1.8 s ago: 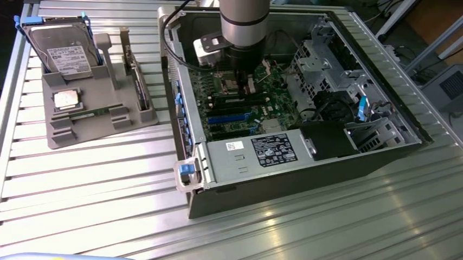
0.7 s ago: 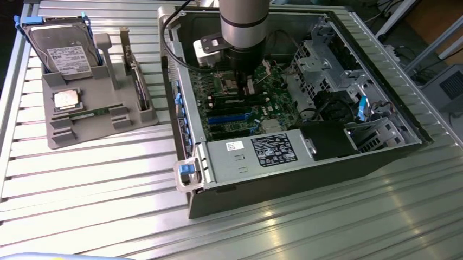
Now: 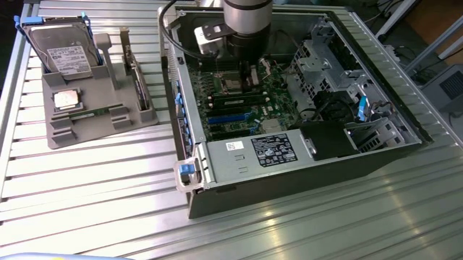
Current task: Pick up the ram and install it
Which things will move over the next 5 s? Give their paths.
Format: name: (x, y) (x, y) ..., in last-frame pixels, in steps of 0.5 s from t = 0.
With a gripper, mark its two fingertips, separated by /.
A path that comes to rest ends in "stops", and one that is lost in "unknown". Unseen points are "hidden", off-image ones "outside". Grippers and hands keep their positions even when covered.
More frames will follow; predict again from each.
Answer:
gripper: (247, 90)/(247, 91) (250, 90)/(250, 91) (248, 91)/(248, 91) (258, 91)/(258, 91) (272, 94)/(272, 94) (282, 91)/(282, 92) (288, 85)/(288, 85) (293, 79)/(293, 79) (291, 79)/(291, 79) (273, 85)/(273, 85) (269, 92)/(269, 92)

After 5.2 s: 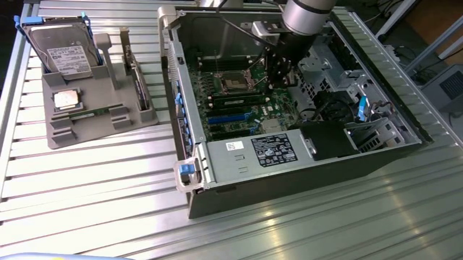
gripper: (269, 94)/(269, 94) (268, 95)/(268, 95) (265, 91)/(265, 91) (248, 92)/(248, 92) (227, 94)/(227, 94) (222, 96)/(222, 96) (220, 99)/(220, 99) (222, 98)/(222, 98) (231, 95)/(231, 95) (250, 94)/(250, 94) (267, 91)/(267, 91)

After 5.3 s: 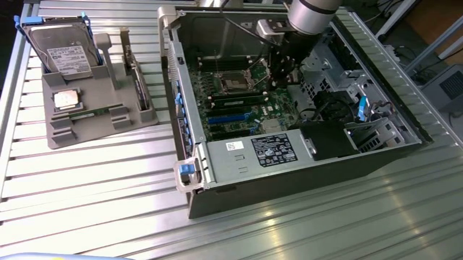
gripper: (272, 89)/(272, 90) (281, 86)/(281, 86) (288, 76)/(288, 76) (293, 66)/(294, 66) stops

